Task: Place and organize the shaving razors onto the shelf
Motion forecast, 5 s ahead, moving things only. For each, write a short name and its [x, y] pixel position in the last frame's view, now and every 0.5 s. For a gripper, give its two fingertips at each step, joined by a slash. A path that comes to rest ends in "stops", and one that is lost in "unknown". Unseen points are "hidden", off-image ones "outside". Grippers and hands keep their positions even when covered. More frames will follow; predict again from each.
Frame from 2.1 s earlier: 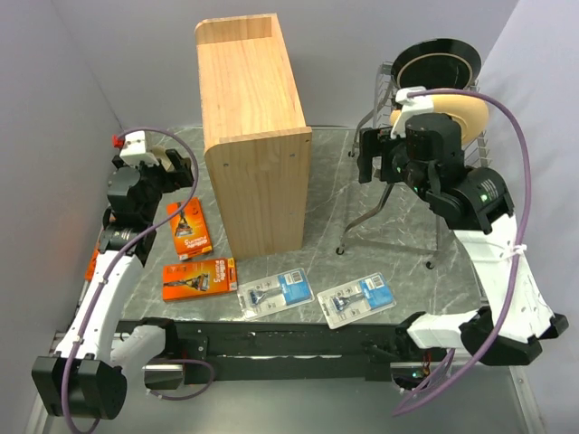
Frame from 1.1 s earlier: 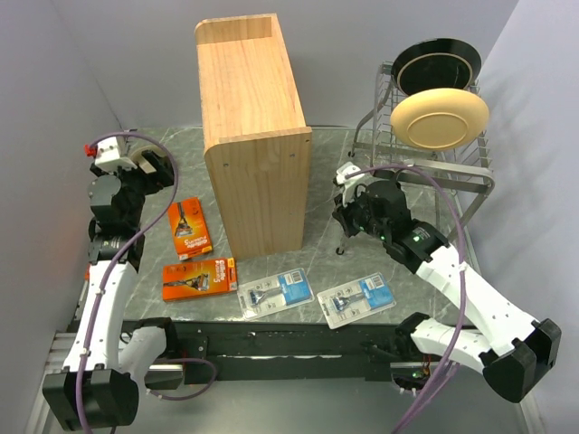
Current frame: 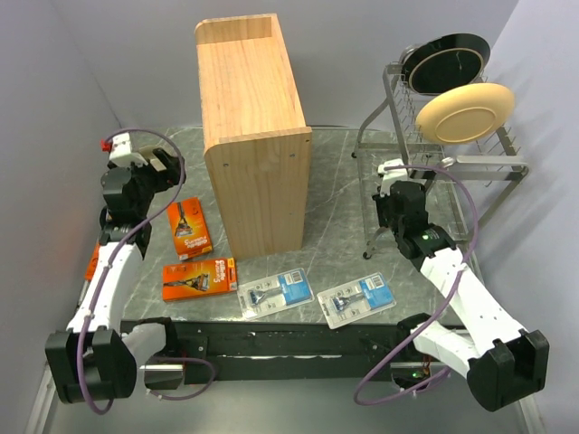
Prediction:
wooden shelf: [255, 140] [255, 140] [255, 140] [255, 139] [252, 141] [248, 146] [242, 136] [237, 109] [244, 101] [252, 106] [245, 102]
robot's left gripper: [152, 164]/[181, 158] [162, 127]/[187, 129] [186, 104]/[202, 112] [207, 85]/[218, 96] [214, 92]/[217, 97] [184, 111]/[187, 114] [173, 125]/[178, 127] [164, 124]/[171, 125] [174, 131]/[182, 132] [182, 140]/[188, 140] [175, 144]/[181, 143]
robot's right gripper: [386, 205]/[386, 205] [330, 212]/[355, 195] [329, 214]/[352, 194] [333, 215]/[356, 194] [331, 216]/[353, 194] [321, 218]/[341, 196] [303, 174]/[328, 162] [313, 113]/[345, 110] [331, 107]/[364, 108] [336, 140]/[370, 139] [329, 124]/[362, 123]

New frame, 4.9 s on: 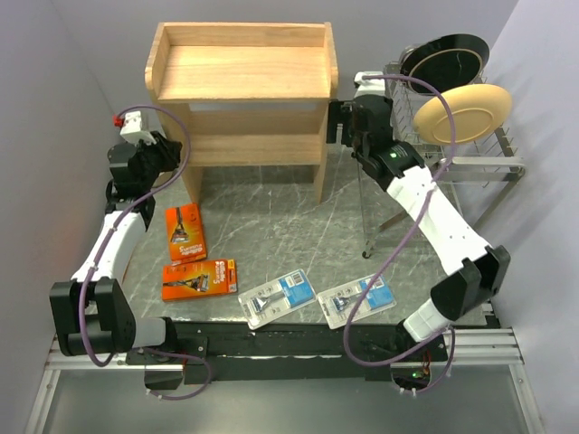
blue razor blister pack: [277, 298] [277, 298] [277, 298] [277, 298] [277, 298] [277, 298] [276, 296] [276, 295] [269, 268] [254, 203] [238, 168]
robot's left gripper: [177, 144]/[183, 143] [171, 134]/[178, 133] [170, 156]/[196, 153] [251, 240]/[262, 263] [266, 279]/[272, 298] [267, 282]/[275, 299] [267, 292]/[274, 307] [270, 294]/[272, 298] [261, 268]/[263, 271] [241, 199]/[245, 202] [224, 168]/[228, 170]
robot's right gripper: [331, 126]/[365, 125] [321, 127]/[354, 125] [310, 161]/[342, 149] [327, 187]/[357, 171] [340, 181]/[371, 172] [340, 183]/[369, 172] [339, 175]/[366, 165] [340, 169]/[367, 160] [329, 163]/[355, 152] [325, 148]/[352, 136] [325, 145]/[353, 134]

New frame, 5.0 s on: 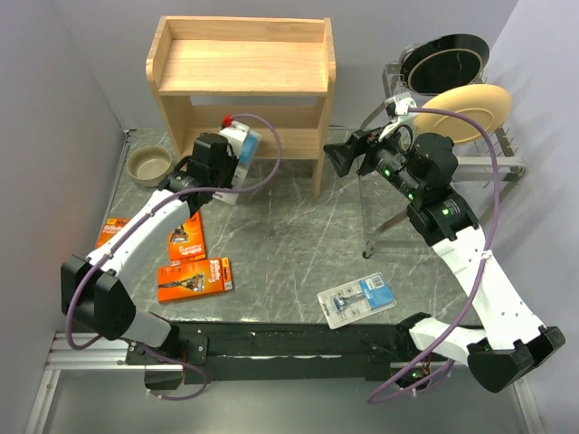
blue razor blister pack: [236, 165] [226, 144] [229, 137] [228, 141] [228, 143] [227, 143] [226, 140] [215, 134] [207, 130] stops
robot's left gripper: [223, 168]/[227, 169] [216, 148]/[220, 149] [221, 141]/[225, 142] [217, 138]/[233, 140] [207, 144]/[229, 147] [210, 150]/[230, 152] [214, 149]/[231, 151] [202, 145]/[219, 146] [194, 141]/[211, 143] [194, 138]/[210, 141] [182, 132]/[216, 138]
robot's right gripper: [325, 145]/[353, 134] [326, 145]/[353, 134] [327, 147]/[356, 136] [327, 150]/[355, 139] [326, 153]/[354, 142] [325, 154]/[353, 143] [327, 157]/[355, 145] [329, 160]/[357, 148] [330, 163]/[357, 152] stops

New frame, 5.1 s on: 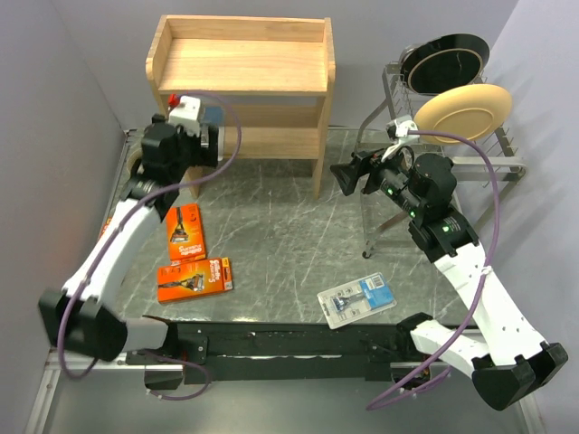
blue razor blister pack: [356, 300] [356, 300] [356, 300] [356, 300] [356, 300] [356, 300] [356, 300] [357, 299] [353, 297] [345, 296] [343, 294]
robot's left gripper: [181, 135]/[216, 143] [220, 168]/[220, 168] [213, 168]/[213, 168] [204, 157]/[204, 157] [207, 177]/[225, 184] [302, 246]/[312, 266] [331, 289]/[341, 310] [344, 287]/[355, 304] [349, 292]/[350, 295] [333, 281]/[340, 294] [337, 288]/[340, 294]
robot's right gripper: [333, 165]/[360, 154] [334, 168]/[361, 157] [340, 169]/[368, 159] [343, 171]/[370, 162] [343, 174]/[371, 164] [360, 171]/[392, 157] [375, 166]/[411, 152] [387, 165]/[423, 151] [390, 167]/[426, 152] [397, 163]/[433, 151] [402, 163]/[438, 152]

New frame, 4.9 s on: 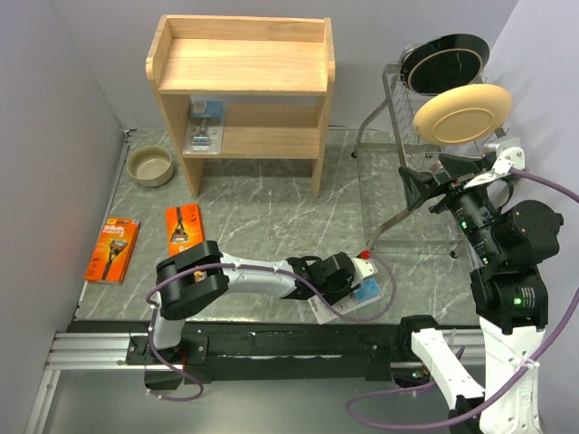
blue razor blister pack: [345, 296] [324, 268] [288, 201] [275, 164] [283, 147] [284, 142] [280, 145] [278, 146] [282, 142] [288, 136] [289, 133]
robot's left gripper: [337, 287]/[341, 295] [313, 266]/[316, 269] [275, 194]/[279, 196] [264, 159]/[268, 161] [273, 145]/[277, 146] [271, 136]/[287, 140] [257, 141]/[274, 148] [252, 170]/[252, 170] [269, 169]/[269, 169] [285, 165]/[285, 165] [295, 162]/[295, 162]
robot's right gripper: [401, 163]/[437, 152] [398, 160]/[433, 149] [393, 150]/[426, 139] [390, 137]/[421, 127] [379, 130]/[408, 122] [378, 130]/[408, 122] [375, 136]/[404, 128] [374, 136]/[402, 129] [372, 141]/[401, 134] stops

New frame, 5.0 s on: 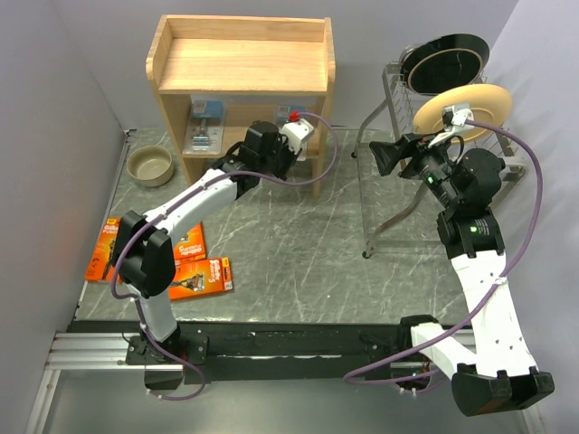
robot's left gripper: [295, 162]/[295, 162] [263, 146]/[263, 146] [254, 140]/[254, 140] [273, 129]/[273, 129] [295, 129]/[295, 129] [292, 128]/[292, 128] [253, 134]/[279, 163] [164, 182]/[199, 191] [153, 238]/[175, 218] [167, 235]/[187, 219] [178, 233]/[194, 220]
robot's right gripper: [372, 141]/[401, 135] [370, 136]/[399, 130] [368, 134]/[397, 127] [370, 135]/[399, 128] [372, 141]/[401, 133] [373, 144]/[403, 136] [366, 146]/[396, 136] [285, 216]/[302, 195] [233, 256]/[250, 252] [222, 269]/[236, 272] [225, 267]/[225, 267]

